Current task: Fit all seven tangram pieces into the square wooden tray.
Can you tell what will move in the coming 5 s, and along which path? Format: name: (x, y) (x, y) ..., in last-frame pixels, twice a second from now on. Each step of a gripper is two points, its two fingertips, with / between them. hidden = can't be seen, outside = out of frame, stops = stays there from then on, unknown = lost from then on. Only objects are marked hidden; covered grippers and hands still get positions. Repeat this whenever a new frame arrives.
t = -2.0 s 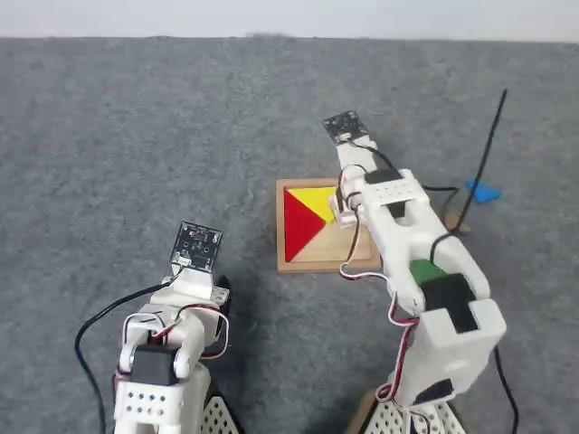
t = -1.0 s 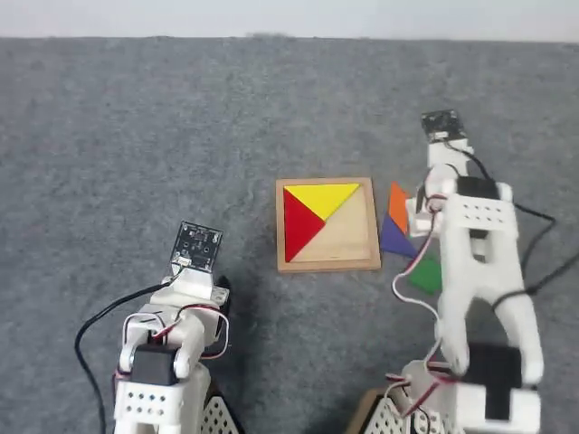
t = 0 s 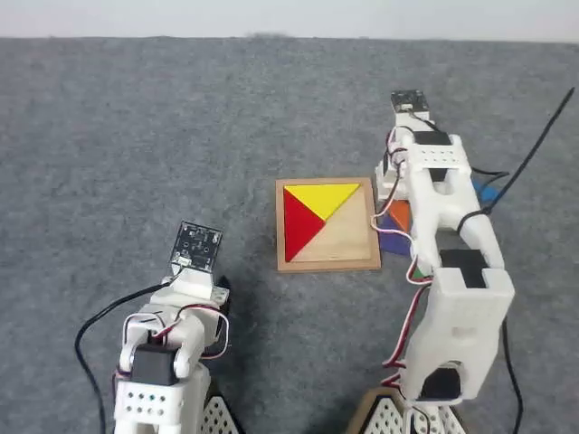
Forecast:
orange parallelogram: (399, 208) (421, 212) (426, 213) (412, 218) (373, 223) (343, 218) (339, 216) (349, 212) (349, 203) (344, 211) (346, 219)
right gripper: (389, 203)/(412, 200) (409, 209)/(432, 209) (415, 209)/(437, 208) (402, 209)/(423, 207) (364, 218)/(382, 210) (341, 222)/(350, 207) (348, 225)/(341, 206) (359, 220)/(346, 203) (360, 212)/(346, 196) (353, 216)/(341, 198) (351, 190)/(351, 171)

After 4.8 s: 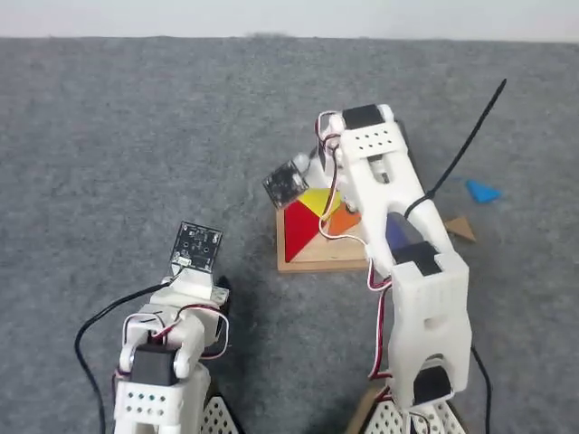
orange parallelogram: (346, 219) (346, 219) (346, 219) hidden (352, 224) (355, 222) (360, 219) (365, 215) (354, 224) (337, 241) (334, 246)
square wooden tray: (327, 225) (327, 225) (327, 225) (327, 225) (329, 225) (332, 224) (337, 221) (342, 219) stops
purple triangle: (396, 239) (396, 239) (396, 239) hidden hidden hidden hidden hidden hidden hidden (411, 235)
right gripper: (353, 210)/(342, 190) (348, 159)/(364, 144) (351, 186)/(365, 175) (337, 220)/(349, 212) (341, 223)/(352, 217) (351, 217)/(361, 212) (358, 215)/(368, 211) (365, 213)/(375, 210) (354, 230)/(364, 226) (333, 242)/(343, 236) (347, 242)/(359, 239)

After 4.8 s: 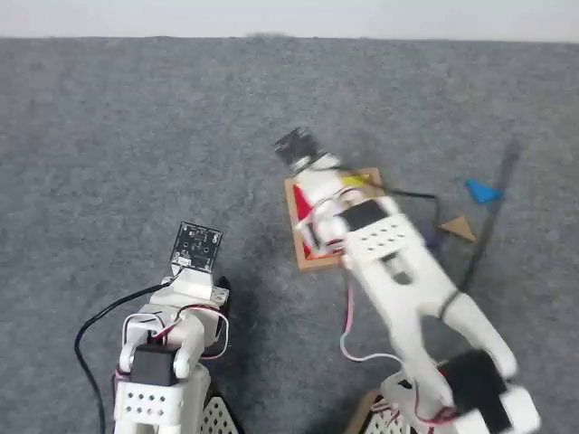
small brown triangle: (459, 229) (459, 229) (459, 229) (462, 229) (470, 231) (478, 232) hidden hidden hidden hidden (492, 246)
right gripper: (328, 248)/(339, 241) (374, 234)/(390, 234) (420, 220)/(440, 228) (452, 214)/(475, 222) (464, 218)/(485, 217) (475, 223)/(496, 213) (478, 229)/(498, 215) (477, 234)/(494, 219) (476, 238)/(493, 223) (488, 221)/(508, 209) (505, 247)/(523, 237)

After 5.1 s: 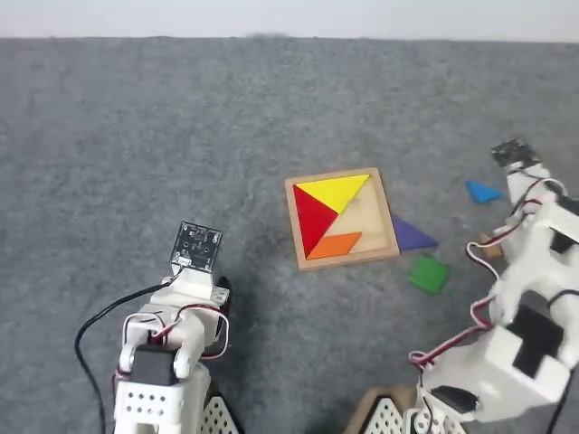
small brown triangle: (492, 246) hidden hidden hidden hidden hidden hidden hidden hidden hidden (341, 224)
right gripper: (508, 254)/(527, 245) (491, 268)/(511, 258) (474, 281)/(495, 271) (465, 285)/(486, 273) (479, 276)/(500, 264) (495, 269)/(516, 257) (502, 263)/(519, 251) (506, 254)/(521, 243) (492, 233)/(506, 223) (405, 211)/(415, 199) (361, 221)/(366, 207)

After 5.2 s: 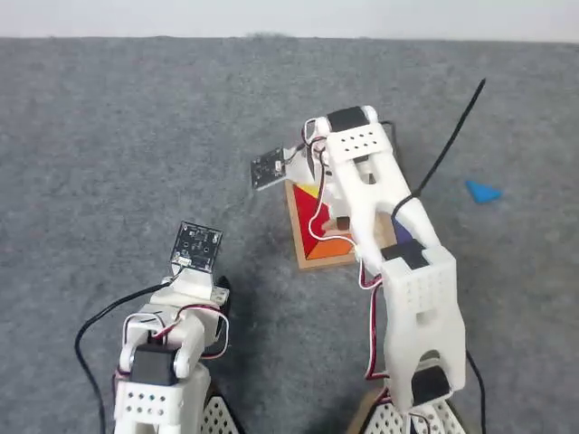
right gripper: (343, 225)/(346, 211) (343, 227)/(345, 211) (341, 223)/(344, 205) (359, 198)/(364, 182) (399, 173)/(412, 161) (419, 200)/(435, 192) (438, 226)/(458, 223) (421, 261)/(449, 264) (416, 264)/(449, 273) stops

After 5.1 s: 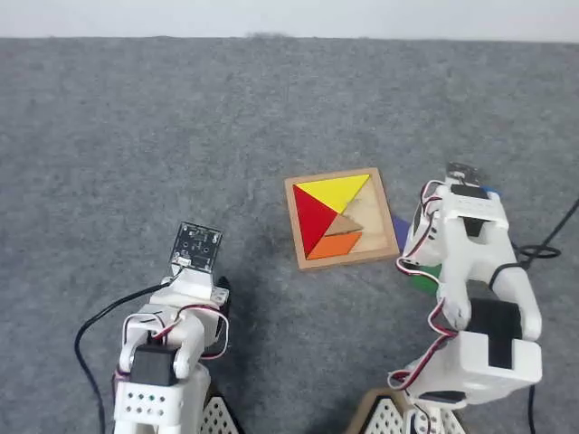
green square: (430, 274) (398, 241) (366, 208) (357, 207) (358, 207) (359, 208) (359, 212) stops
left gripper: (217, 282)/(223, 280) (217, 282)/(223, 280) (217, 282)/(223, 280) (217, 282)/(223, 280) (217, 282)/(223, 280) (217, 282)/(223, 280) (217, 282)/(223, 280) (222, 284)/(229, 282) (235, 287)/(241, 286) (248, 291)/(254, 290) (255, 293)/(261, 293)
right gripper: (416, 267)/(445, 273) (386, 240)/(411, 236) (355, 212)/(377, 198) (348, 212)/(369, 194) (351, 196)/(370, 179) (351, 186)/(371, 172) (349, 187)/(367, 173) (359, 179)/(377, 169) (384, 204)/(403, 197) (409, 229)/(428, 226) (423, 244)/(443, 243)

